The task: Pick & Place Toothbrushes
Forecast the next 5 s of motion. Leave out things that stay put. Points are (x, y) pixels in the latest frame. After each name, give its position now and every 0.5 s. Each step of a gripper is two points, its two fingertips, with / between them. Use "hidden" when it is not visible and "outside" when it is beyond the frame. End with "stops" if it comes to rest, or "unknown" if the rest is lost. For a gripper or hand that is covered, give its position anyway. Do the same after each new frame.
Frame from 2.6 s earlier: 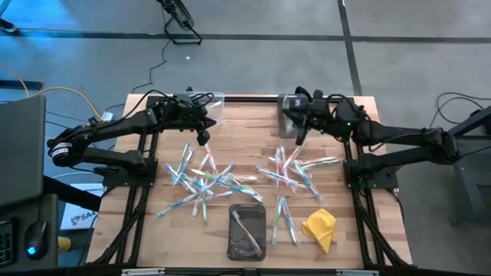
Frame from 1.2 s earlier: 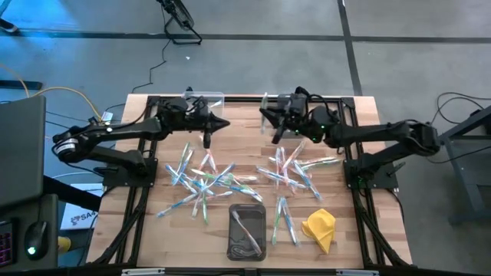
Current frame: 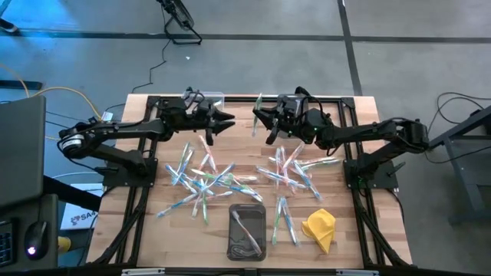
green wrapped toothbrush: (256, 115) (256, 117) (250, 119) (249, 119) (249, 119) (249, 119) (249, 119) (249, 119) (240, 111) (227, 99) (217, 97)
robot's left gripper: (236, 118)/(236, 123) (248, 120)/(248, 126) (248, 123)/(248, 128) (248, 123)/(248, 129) (252, 124)/(251, 130) (251, 127)/(251, 128) (251, 127)/(251, 128) (251, 127)/(251, 128) (246, 119)/(246, 120) (228, 105)/(229, 106) (207, 100)/(208, 100)
robot's right gripper: (253, 110)/(253, 109) (252, 113)/(252, 112) (246, 114)/(247, 113) (246, 115)/(246, 115) (245, 116)/(246, 115) (245, 116)/(246, 116) (245, 116)/(246, 116) (243, 121)/(246, 114) (260, 115)/(264, 105) (269, 112)/(274, 104) (268, 114)/(273, 106)

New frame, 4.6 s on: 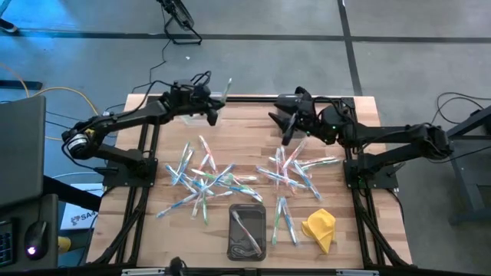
green wrapped toothbrush: (224, 96) (214, 98) (205, 100) (201, 104) (203, 111) stops
robot's left gripper: (223, 103)/(224, 104) (204, 100)/(205, 101) (201, 106)/(201, 106) (198, 105)/(199, 106) (198, 106)/(201, 109) (206, 111)/(206, 111) (209, 114)/(210, 115) (224, 111)/(224, 111) stops
robot's right gripper: (269, 113)/(273, 105) (268, 114)/(273, 106) (269, 113)/(273, 106) (269, 113)/(273, 106) (269, 113)/(273, 107) (269, 113)/(273, 107) (268, 114)/(272, 107) (268, 116)/(271, 109) (268, 116)/(271, 109) (269, 114)/(270, 112) (274, 115)/(274, 115)

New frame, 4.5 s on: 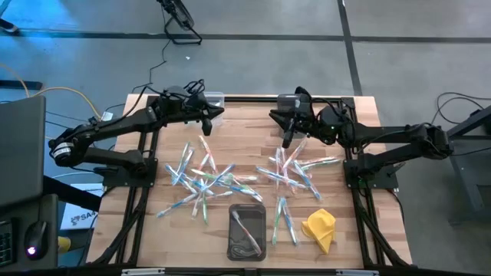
robot's right gripper: (269, 114)/(270, 112) (274, 115)/(274, 115) (285, 139)/(285, 139) (288, 147)/(288, 147) (307, 156)/(307, 156) (312, 158)/(315, 157) (306, 168)/(311, 166) (304, 176)/(309, 174) stops

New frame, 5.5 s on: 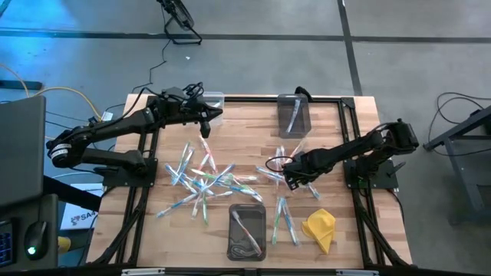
blue wrapped toothbrush: (306, 181) (305, 178) (302, 170) (295, 148) (288, 121) (297, 97) (295, 93) (294, 104) (294, 113) (293, 117) (293, 118)
robot's right gripper: (305, 177)/(305, 177) (303, 173)/(303, 173) (300, 164)/(300, 164) (291, 142)/(291, 142) (289, 117)/(289, 117) (299, 99)/(299, 99) (294, 95)/(294, 95) (293, 102)/(293, 102) (296, 108)/(296, 108) (296, 113)/(296, 113) (295, 113)/(296, 113)

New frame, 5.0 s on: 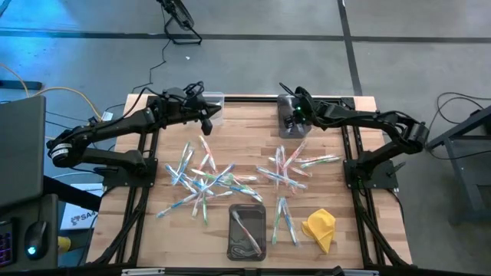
robot's right gripper: (295, 113)/(296, 113) (292, 112)/(297, 111) (284, 104)/(286, 103) (276, 110)/(278, 109) (273, 125)/(275, 122) (281, 138)/(284, 137) (304, 153)/(308, 153) (310, 165)/(312, 162) (307, 168)/(307, 164) stops

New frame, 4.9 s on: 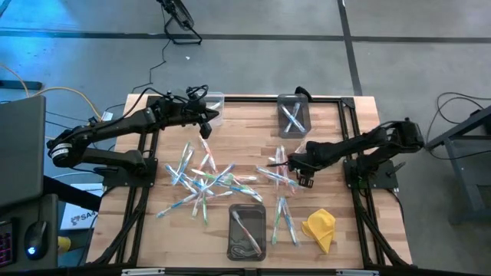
green wrapped toothbrush: (319, 163) (321, 163) (314, 169) (298, 149) (275, 124) (253, 112) (251, 110) (248, 108) (247, 108) (242, 111) (238, 112)
robot's left gripper: (218, 113)/(219, 113) (218, 114)/(218, 114) (218, 114)/(218, 114) (218, 114)/(218, 114) (218, 114)/(218, 114) (218, 114)/(218, 114) (228, 110)/(228, 111) (241, 117)/(241, 118) (243, 111)/(243, 117) (246, 115)/(247, 123) (248, 115)/(248, 121)
robot's right gripper: (304, 169)/(305, 165) (302, 168)/(302, 167) (295, 166)/(295, 165) (277, 148)/(277, 148) (258, 116)/(258, 116) (245, 100)/(245, 100) (244, 96)/(244, 96) (242, 95)/(242, 95) (242, 96)/(242, 96) (235, 100)/(235, 100) (234, 101)/(234, 101)

